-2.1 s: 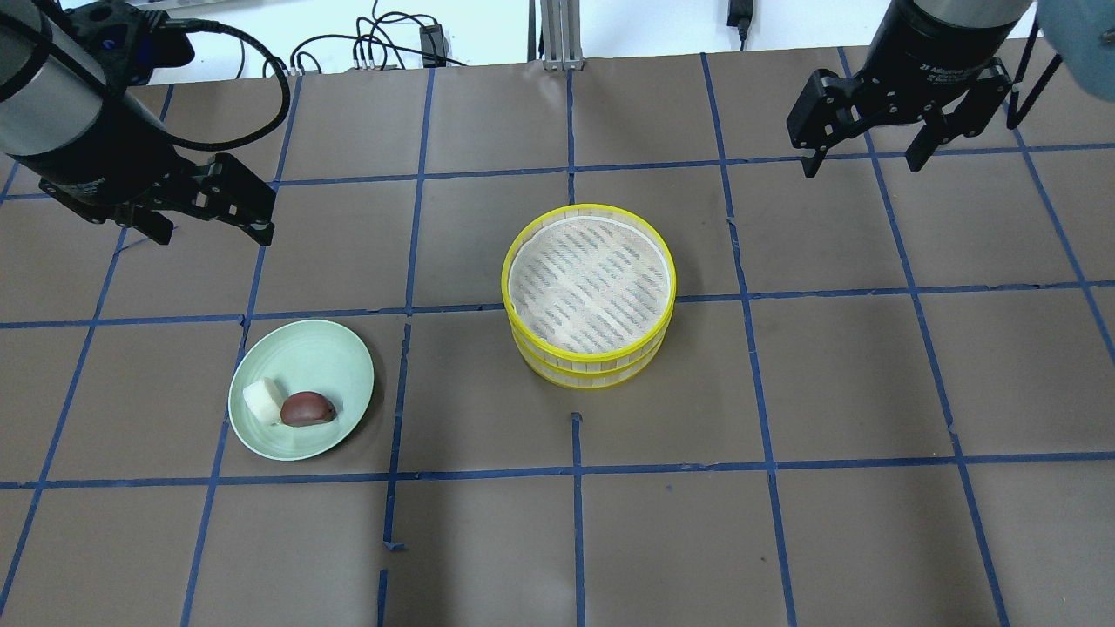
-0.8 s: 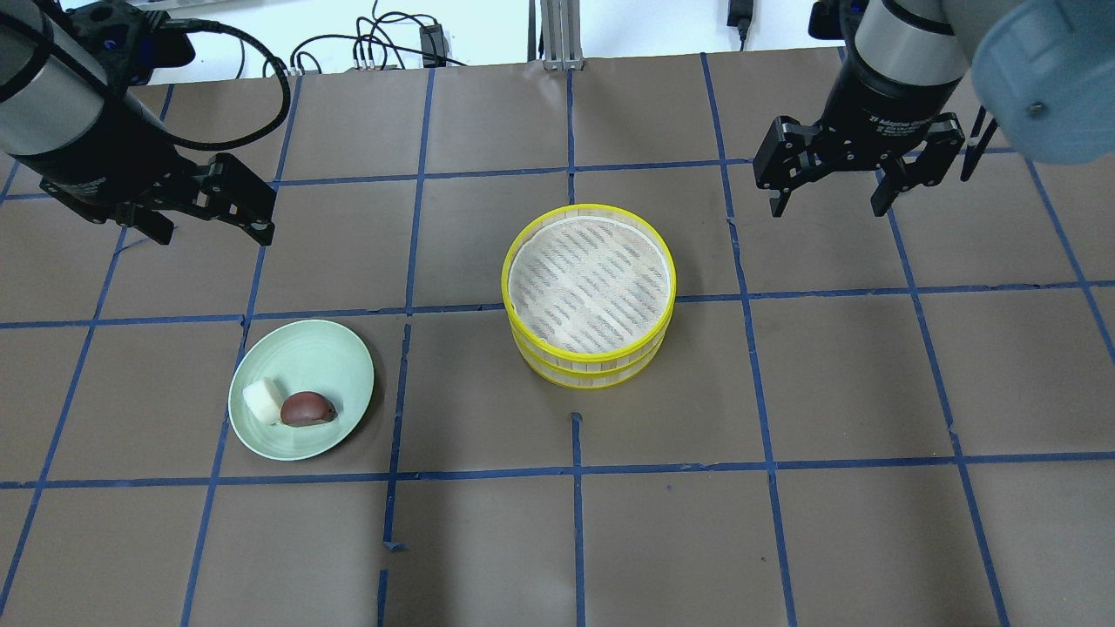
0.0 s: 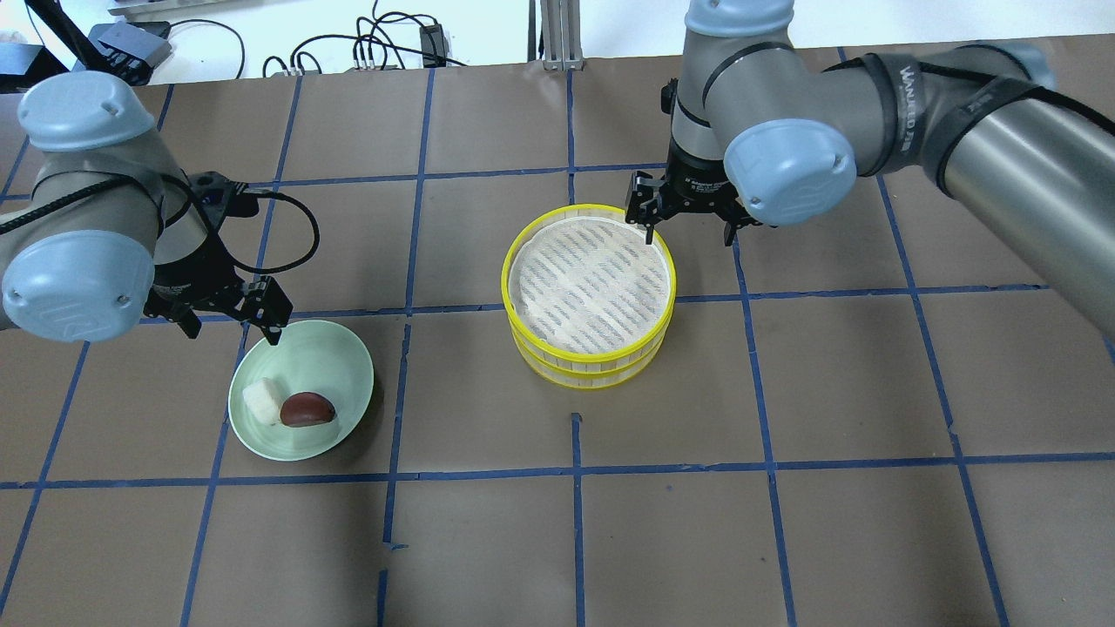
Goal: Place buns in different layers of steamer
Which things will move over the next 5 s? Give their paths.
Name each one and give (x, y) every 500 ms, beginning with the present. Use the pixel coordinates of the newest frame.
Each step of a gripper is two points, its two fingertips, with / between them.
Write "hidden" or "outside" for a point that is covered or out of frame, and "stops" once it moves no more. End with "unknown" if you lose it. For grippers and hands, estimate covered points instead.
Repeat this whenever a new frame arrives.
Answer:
white bun: (261, 401) (261, 401) (261, 401) (260, 396) (243, 348) (226, 275) (262, 253) (337, 255) (430, 270) (524, 285) (570, 294)
yellow-rimmed steamer tier with white liner: (589, 287) (589, 287) (590, 286) (599, 276) (666, 245) (772, 226) (807, 229) stops
robot's left gripper: (201, 331)/(275, 337) (209, 355)/(275, 359) (227, 373)/(288, 377) (244, 387)/(282, 389) (232, 333)/(236, 333) (222, 253)/(226, 253) (244, 231)/(248, 231) (337, 235)/(341, 235) (444, 223)/(447, 222) (537, 263)/(540, 262) (543, 286)/(571, 278)
robot's right gripper: (653, 237)/(725, 239) (647, 268)/(708, 270) (660, 283)/(693, 284) (678, 279)/(684, 279) (745, 236)/(751, 236) (869, 214)/(875, 214) (895, 221)/(901, 220) stops

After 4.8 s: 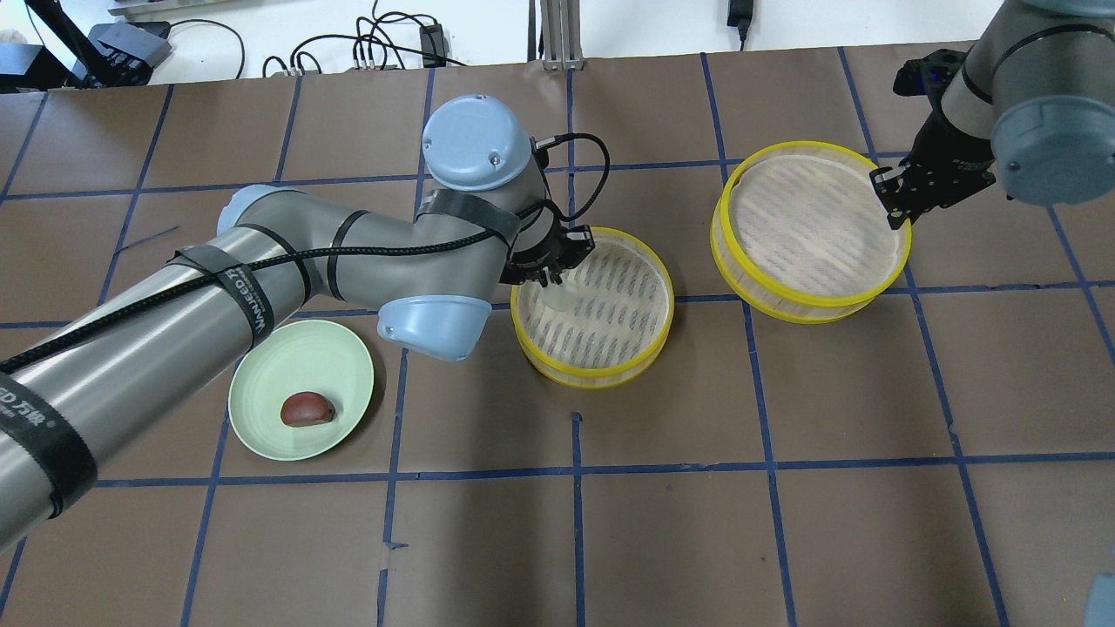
white bun: (557, 291) (585, 298) hidden hidden hidden hidden hidden hidden hidden hidden hidden
yellow-rimmed steamer tier with white liner: (812, 232) (796, 232) (705, 232) (628, 241) (598, 277) (589, 284) stops
robot's left gripper: (549, 286)/(564, 281) (497, 268)/(558, 257) (302, 222)/(380, 212) (192, 235)/(287, 222) (188, 264)/(285, 254) (202, 282)/(294, 275) (227, 353)/(308, 343) (242, 392)/(316, 378) (259, 399)/(330, 382) stops
robot's right gripper: (894, 222)/(900, 221) (890, 221)/(896, 221) (778, 227)/(785, 228) (674, 272)/(681, 273) (678, 289)/(684, 289) (673, 292)/(679, 293) (669, 295)/(675, 296) (672, 294)/(678, 295) (671, 296)/(682, 297) (648, 290)/(708, 296) (676, 248)/(739, 252)

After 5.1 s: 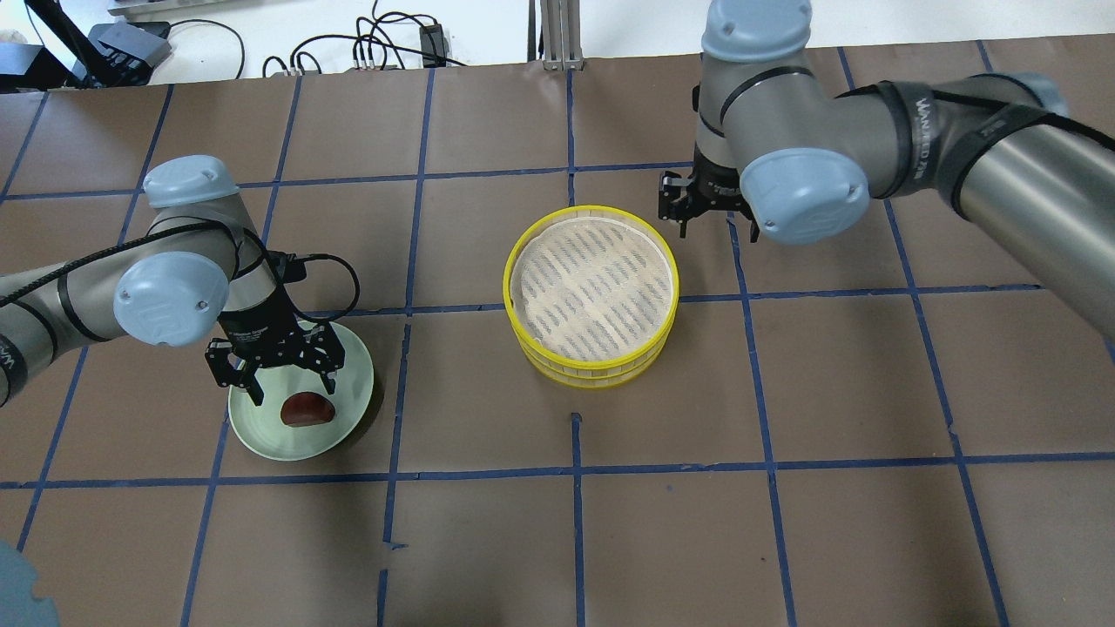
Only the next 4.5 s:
brown bun: (307, 409) (303, 409) (288, 357) (333, 287) (469, 246) (572, 249) (621, 270) (638, 275) (642, 273) (646, 270)
robot's left gripper: (266, 400)/(331, 389) (284, 426)/(331, 418) (288, 379)/(301, 377) (304, 294)/(314, 291) (473, 259)/(481, 255) (574, 240)/(581, 234) (540, 242)/(588, 217) (365, 220)/(441, 211) (207, 253)/(302, 247) (197, 281)/(294, 277)
robot's right gripper: (686, 231)/(750, 235) (743, 132)/(813, 135) (789, 103)/(873, 107) (789, 142)/(879, 145) (785, 155)/(874, 157) (784, 164)/(872, 165) (784, 165)/(873, 167) (783, 165)/(871, 168) (781, 165)/(872, 168) (779, 154)/(875, 157)

